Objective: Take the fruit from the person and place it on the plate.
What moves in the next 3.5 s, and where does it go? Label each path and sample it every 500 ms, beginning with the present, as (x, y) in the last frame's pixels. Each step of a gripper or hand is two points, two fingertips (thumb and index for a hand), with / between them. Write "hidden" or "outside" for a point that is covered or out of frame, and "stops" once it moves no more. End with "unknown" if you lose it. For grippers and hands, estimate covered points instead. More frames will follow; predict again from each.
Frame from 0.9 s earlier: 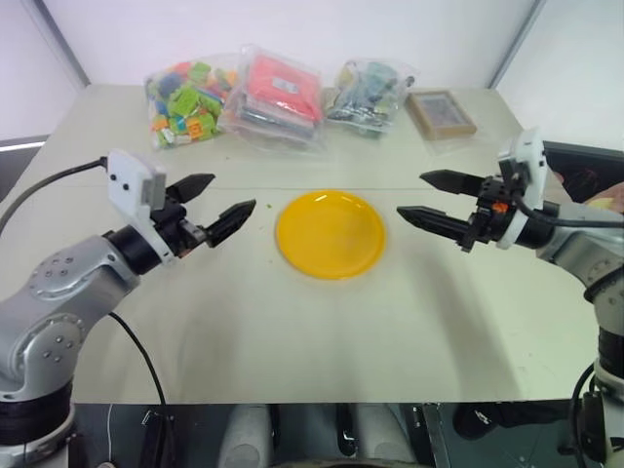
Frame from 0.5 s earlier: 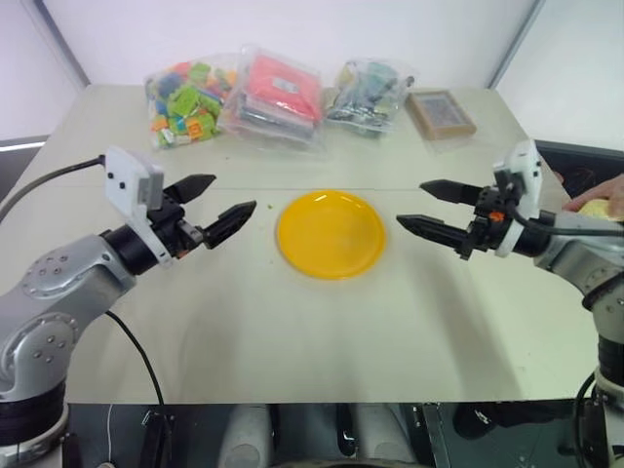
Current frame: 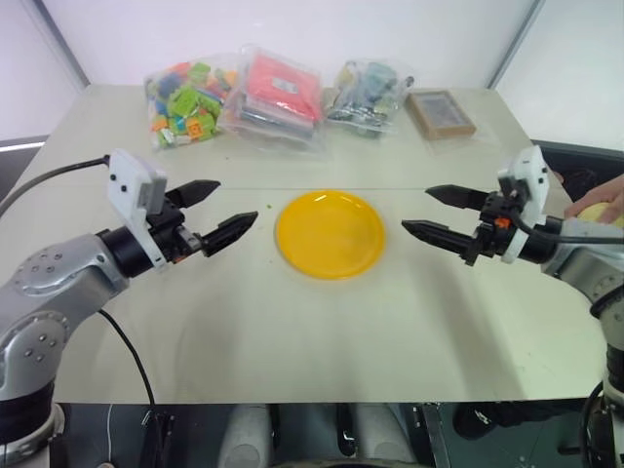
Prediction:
pale yellow fruit: (599, 225) (508, 174) (418, 122) (369, 87) (373, 79) (377, 72) (361, 141) (349, 209)
left gripper: (220, 182)/(258, 213) (224, 180)/(261, 210) (227, 178)/(264, 207) (230, 169)/(268, 198) (233, 156)/(272, 186) (236, 145)/(276, 175) (230, 151)/(271, 178) (222, 187)/(260, 211)
right gripper: (425, 190)/(401, 222) (422, 175)/(395, 204) (420, 161)/(390, 186) (400, 139)/(368, 150) (384, 106)/(354, 116) (371, 81)/(345, 89) (362, 145)/(340, 158) (356, 203)/(335, 225)
human hand on the left: (599, 221)/(565, 214) (504, 167)/(477, 160) (409, 112)/(389, 107) (357, 75)/(341, 71) (363, 70)/(345, 66) (367, 64)/(347, 61) (472, 136)/(448, 134) (526, 188)/(516, 179)
human hand on the right: outside outside outside outside outside outside (602, 406)/(612, 415) (599, 408)/(599, 418)

